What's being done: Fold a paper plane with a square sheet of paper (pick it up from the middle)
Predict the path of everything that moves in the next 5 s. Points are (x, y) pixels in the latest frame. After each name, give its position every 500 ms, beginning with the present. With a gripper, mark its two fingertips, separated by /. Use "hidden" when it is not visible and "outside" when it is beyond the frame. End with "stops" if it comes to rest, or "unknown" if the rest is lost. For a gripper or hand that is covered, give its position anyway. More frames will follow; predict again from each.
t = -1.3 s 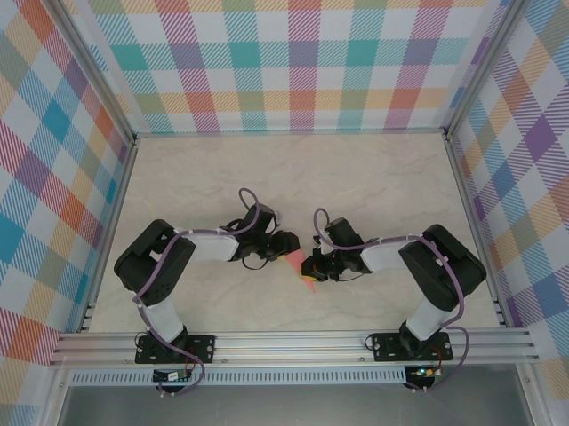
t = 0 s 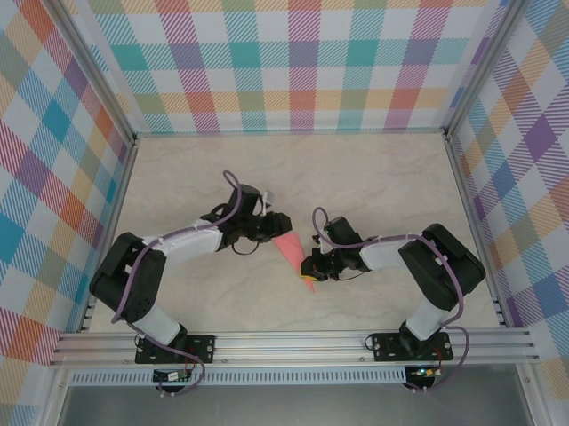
robot's left gripper: (285, 230)/(292, 227) (293, 252)/(299, 249) (292, 251)/(298, 249) (292, 252)/(298, 249) (292, 252)/(298, 249) (292, 252)/(298, 249) (292, 252)/(298, 249) (285, 248)/(294, 245) (271, 246)/(296, 240) (274, 252)/(292, 248) (268, 258)/(276, 257)
robot's right gripper: (300, 275)/(300, 276) (300, 273)/(302, 274) (295, 272)/(297, 273) (305, 282)/(307, 284) (316, 291)/(320, 293) (303, 281)/(307, 283) (319, 291)/(329, 294) (322, 270)/(349, 276) (326, 258)/(346, 266) (314, 254)/(329, 260) (299, 256)/(314, 261)

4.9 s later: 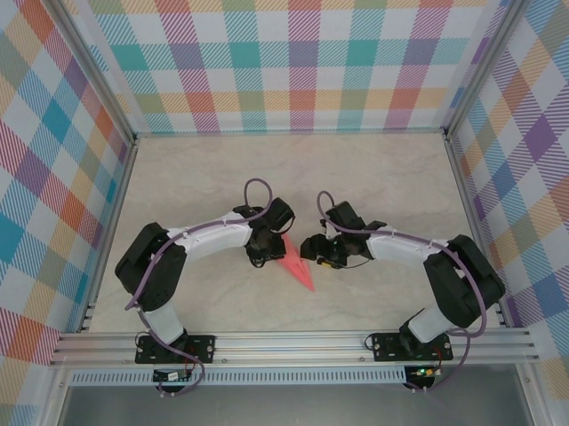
pink paper plane: (289, 256) (288, 257) (288, 256) (293, 245) (297, 235) (300, 228) stops
robot's left gripper: (267, 258)/(276, 256) (266, 261)/(274, 259) (266, 260)/(274, 258) (265, 259)/(273, 257) (231, 250)/(241, 244) (219, 255)/(229, 248) (218, 257)/(228, 249) (201, 244)/(222, 234) (152, 231)/(183, 217) (170, 216)/(201, 210) (173, 214)/(203, 208)
robot's right gripper: (302, 256)/(317, 262) (290, 261)/(304, 264) (285, 265)/(296, 265) (290, 267)/(292, 267) (294, 233)/(296, 233) (296, 237)/(301, 237) (294, 238)/(305, 237) (299, 203)/(332, 203) (382, 215)/(415, 218) (377, 211)/(406, 211) (374, 206)/(403, 206)

